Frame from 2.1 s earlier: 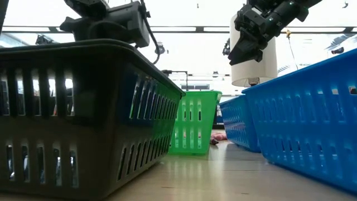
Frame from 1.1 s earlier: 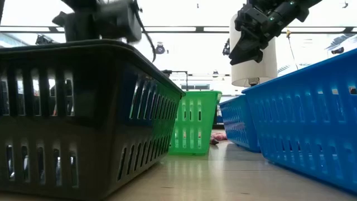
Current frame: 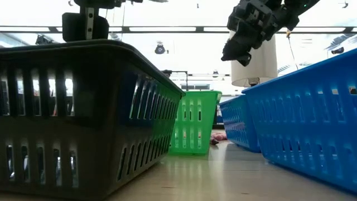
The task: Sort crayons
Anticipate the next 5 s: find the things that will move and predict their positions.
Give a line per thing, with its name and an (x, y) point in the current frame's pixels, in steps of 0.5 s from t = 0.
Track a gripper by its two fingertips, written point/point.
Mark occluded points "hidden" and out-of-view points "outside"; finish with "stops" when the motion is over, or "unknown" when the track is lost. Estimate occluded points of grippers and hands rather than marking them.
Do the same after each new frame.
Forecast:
large gray crayon: (137, 0) (105, 14) hidden hidden (42, 165) (41, 167) (39, 168) stops
robot's left gripper: (146, 5)/(147, 3) (120, 29)/(120, 27) (89, 96)/(87, 95) (94, 112)/(85, 106) (122, 72)/(112, 62) (148, 78)/(143, 72) (169, 81)/(167, 78) (172, 96)/(173, 95) (177, 121)/(180, 120) (174, 119)/(178, 120) (174, 119)/(180, 119)
robot's right gripper: (223, 50)/(221, 58) (220, 50)/(219, 58) (219, 55)/(219, 63) (220, 56)/(220, 63) (220, 56)/(220, 64) (220, 54)/(220, 62) (221, 54)/(220, 62) (221, 55)/(220, 63) (223, 59)/(223, 67) stops

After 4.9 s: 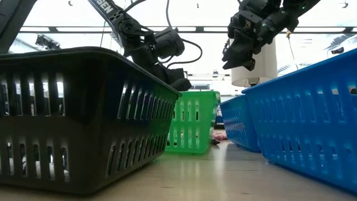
small pink crayon: hidden hidden hidden hidden hidden hidden hidden (176, 78) (186, 70) (228, 70) hidden
robot's left gripper: (174, 119)/(180, 119) (174, 119)/(180, 119) (176, 118)/(181, 119) (176, 122)/(181, 122) (178, 133)/(183, 133) (183, 133)/(184, 133) (191, 106)/(191, 105) (194, 82)/(194, 81) (196, 79)/(197, 78) (242, 67)/(242, 66) (309, 81)/(311, 79)
robot's right gripper: (223, 60)/(223, 68) (222, 61)/(223, 69) (222, 60)/(223, 68) (222, 58)/(223, 66) (223, 58)/(224, 66) (222, 57)/(223, 65) (222, 58)/(223, 66) (223, 58)/(223, 66) (223, 57)/(223, 65) (228, 69)/(230, 75) (230, 69)/(231, 75)

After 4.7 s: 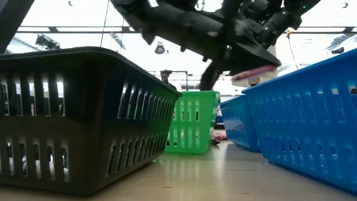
robot's left gripper: (276, 70)/(277, 70) (304, 88)/(313, 79) (258, 86)/(267, 76) (209, 98)/(213, 94) (183, 108)/(185, 106) (150, 116)/(151, 114) (133, 119)/(140, 117) (131, 125)/(140, 124) (130, 128)/(139, 127) (130, 134)/(139, 134) (135, 134)/(135, 134)
robot's right gripper: (228, 68)/(230, 74) (231, 68)/(232, 74) (229, 61)/(230, 67) (230, 64)/(231, 69) (229, 67)/(232, 71) (229, 67)/(232, 72) (228, 66)/(231, 71) (228, 63)/(230, 69) (228, 62)/(230, 67) (226, 60)/(228, 66) (225, 59)/(227, 65)

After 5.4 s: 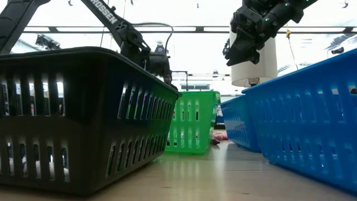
small pink crayon: hidden hidden (174, 89) (203, 67) (245, 71) hidden hidden hidden hidden hidden hidden
robot's left gripper: (141, 128)/(141, 128) (167, 112)/(167, 112) (186, 91)/(187, 90) (216, 61)/(216, 60) (258, 69)/(259, 68) (259, 88)/(264, 81) (197, 90)/(202, 84) (125, 127)/(133, 125) (138, 120)/(147, 116) (190, 119)/(198, 116) (213, 127)/(221, 124)
robot's right gripper: (225, 58)/(227, 65) (227, 60)/(229, 66) (228, 58)/(229, 65) (228, 57)/(228, 64) (228, 58)/(229, 65) (228, 58)/(229, 65) (228, 58)/(229, 65) (225, 55)/(226, 62) (224, 54)/(225, 61) (236, 69)/(237, 74) (242, 68)/(243, 73)

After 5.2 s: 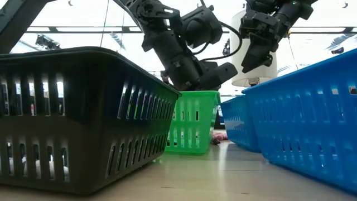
large pink crayon: (206, 138) (206, 138) (206, 138) hidden hidden (272, 28) (320, 46) hidden (336, 164) stops
robot's left gripper: (209, 129)/(218, 127) (208, 137)/(217, 137) (210, 138)/(210, 138) (222, 105)/(222, 104) (241, 62)/(241, 61) (280, 31)/(281, 29) (354, 40)/(355, 38) outside (277, 38)/(282, 24) (189, 73)/(190, 70) (129, 103)/(131, 102)
robot's right gripper: (242, 65)/(243, 71) (242, 65)/(243, 71) (241, 64)/(242, 71) (241, 64)/(242, 70) (241, 69)/(243, 74) (242, 71)/(245, 76) (237, 69)/(242, 73) (236, 68)/(241, 73) (240, 66)/(244, 73) (241, 62)/(243, 69) (236, 58)/(237, 65)

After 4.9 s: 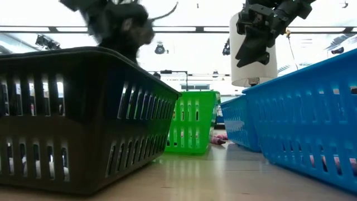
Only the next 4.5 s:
robot's left gripper: (142, 94)/(143, 93) (93, 117)/(98, 116) (85, 122)/(99, 121) (80, 133)/(94, 132) (81, 139)/(95, 139) (80, 140)/(81, 140) (85, 133)/(85, 133) (91, 123)/(92, 123) (137, 76)/(138, 76) (173, 29)/(173, 28)
robot's right gripper: (236, 58)/(238, 66) (235, 57)/(237, 65) (233, 55)/(234, 63) (232, 54)/(234, 62) (230, 53)/(232, 61) (230, 52)/(231, 61) (226, 50)/(229, 58) (225, 48)/(228, 57) (222, 46)/(224, 55) (222, 44)/(224, 54)

